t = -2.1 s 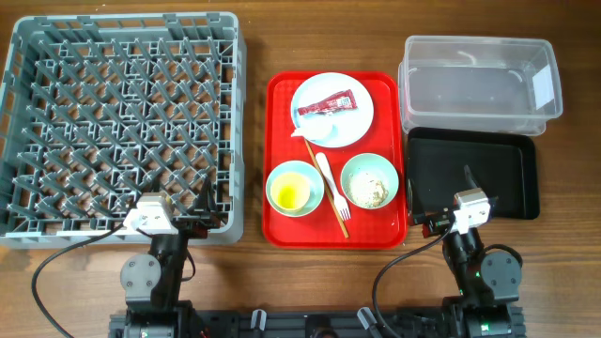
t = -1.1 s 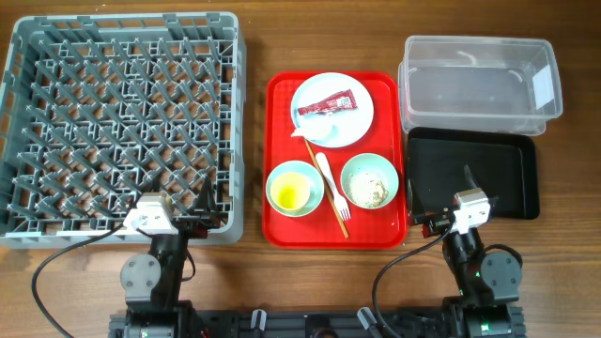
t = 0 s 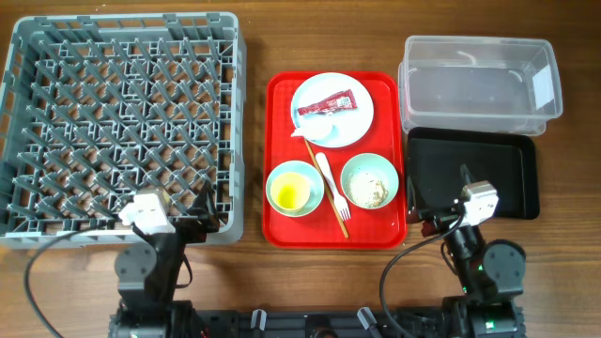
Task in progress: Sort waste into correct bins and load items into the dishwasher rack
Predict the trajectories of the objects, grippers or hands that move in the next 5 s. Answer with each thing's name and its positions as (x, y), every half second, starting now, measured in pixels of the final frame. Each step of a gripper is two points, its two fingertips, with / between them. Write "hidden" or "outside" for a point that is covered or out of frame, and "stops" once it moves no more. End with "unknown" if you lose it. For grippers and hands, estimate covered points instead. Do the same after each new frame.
robot's left gripper: (160, 186)/(206, 182) (155, 173)/(203, 161) (158, 175)/(205, 163) stops
robot's right gripper: (410, 177)/(460, 166) (396, 143)/(441, 132) (387, 98)/(429, 89) (336, 86)/(380, 73) (314, 108)/(345, 109) (307, 124)/(332, 130) (313, 127)/(332, 134) (323, 129)/(328, 131) (330, 119)/(331, 120) (425, 65)/(434, 71) (390, 35)/(425, 63)

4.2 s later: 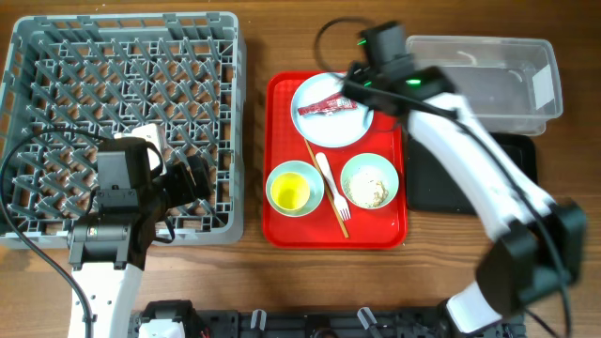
red wrapper: (328, 103) (328, 103) (328, 103) (328, 103) (328, 103) (328, 103) (328, 106) (342, 109) (396, 79) (442, 97) hidden
robot's right gripper: (361, 82)/(361, 82) (418, 34)/(454, 64) (371, 46)/(411, 71) (352, 33)/(394, 59) (320, 82)/(355, 102) (312, 93)/(342, 112) (316, 105)/(343, 121) (335, 120)/(335, 120) (406, 66)/(406, 66) (433, 57)/(467, 78) (437, 89)/(478, 104)

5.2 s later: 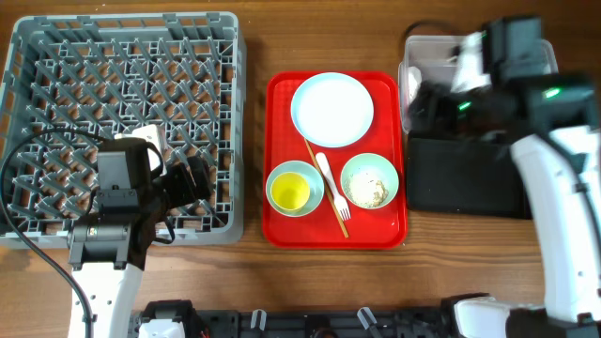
light green bowl: (369, 181) (369, 181) (369, 181) (376, 184) (398, 170) (425, 162) (435, 153) (439, 139) (455, 131) (467, 131) (460, 139)
rice and food scraps: (368, 190) (368, 190) (368, 190) (374, 193) (395, 178) (428, 171) hidden (449, 174) stops
robot's right gripper: (402, 116)/(442, 123) (335, 173)/(369, 173) (339, 183)/(356, 185) (349, 183)/(350, 184) (368, 160)/(368, 160) (420, 139)/(421, 140) (431, 138)/(431, 138) (449, 120)/(449, 120) (475, 109)/(475, 109) (488, 109)/(488, 110) (463, 135)/(463, 135)

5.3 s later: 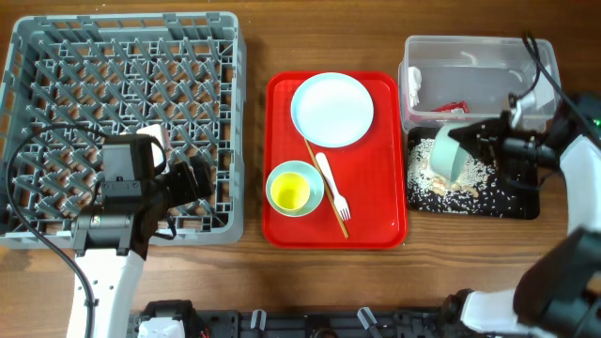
light green bowl: (450, 151) (399, 133) (347, 115) (334, 114) stops
yellow cup: (290, 192) (290, 192) (290, 192) (290, 192) (290, 192) (291, 190) (295, 185) (309, 158) (314, 125) (288, 132) (288, 136)
robot's left gripper: (161, 180)/(207, 167) (161, 180)/(207, 167) (161, 180)/(207, 167) (161, 180)/(207, 167) (161, 180)/(207, 167) (161, 180)/(207, 167) (161, 180)/(207, 167) (165, 178)/(211, 166) (230, 125)/(259, 129) (267, 129)/(272, 152) (288, 129)/(289, 156)
robot's right gripper: (450, 133)/(450, 133) (391, 102)/(392, 102) (324, 115)/(325, 114) (315, 126)/(329, 122) (317, 126)/(334, 120) (303, 185)/(318, 181) (309, 196)/(309, 196) (333, 144)/(333, 144) (329, 129)/(330, 129) (308, 135)/(308, 135) (307, 138)/(307, 138)

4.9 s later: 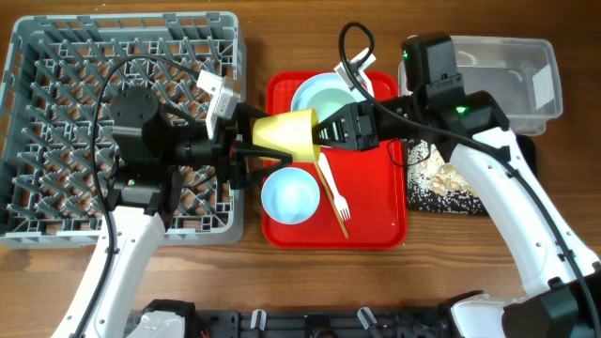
yellow cup: (287, 136) (288, 137) (288, 137) (289, 137) (290, 134) (228, 139) (148, 146) (134, 166) (146, 176) (157, 179) (158, 177)
robot's left gripper: (288, 127)/(289, 158) (288, 131)/(288, 156) (288, 129)/(288, 157) (288, 132)/(288, 152) (288, 132)/(288, 149) (228, 130)/(241, 127) (135, 161)/(153, 145) (123, 180)/(143, 163) (132, 188)/(155, 168) (138, 174)/(176, 145) (234, 146)/(279, 143)
robot's right gripper: (307, 138)/(307, 138) (308, 138)/(308, 138) (307, 138)/(307, 138) (307, 139)/(307, 139) (307, 138)/(308, 138) (350, 123)/(358, 125) (371, 134)/(380, 136) (372, 136)/(381, 139) (372, 137)/(382, 140) (371, 138)/(383, 141) (374, 137)/(416, 150)

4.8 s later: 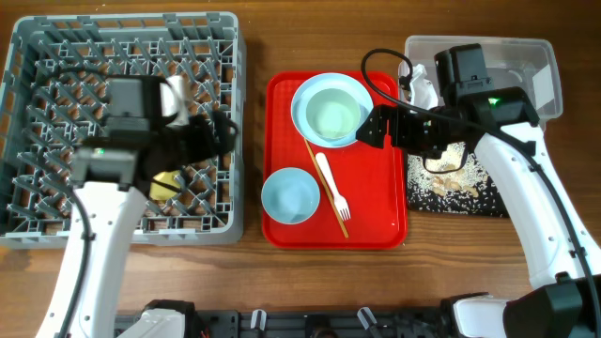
light blue bowl: (290, 195) (290, 195) (290, 195) (284, 174) (271, 151) (229, 121) (202, 104) (194, 108) (185, 116) (181, 128) (176, 138)
robot's left gripper: (194, 142)/(238, 129) (278, 170)/(322, 179) (308, 207)/(330, 216) (315, 208)/(315, 208) (288, 131)/(288, 131) (222, 98)/(222, 98) (213, 98)/(213, 98) (197, 101)/(197, 101) (179, 136)/(195, 116) (160, 143)/(180, 117) (158, 122)/(189, 102)
robot's right gripper: (358, 135)/(397, 144) (421, 133)/(464, 156) (427, 137)/(470, 159) stops

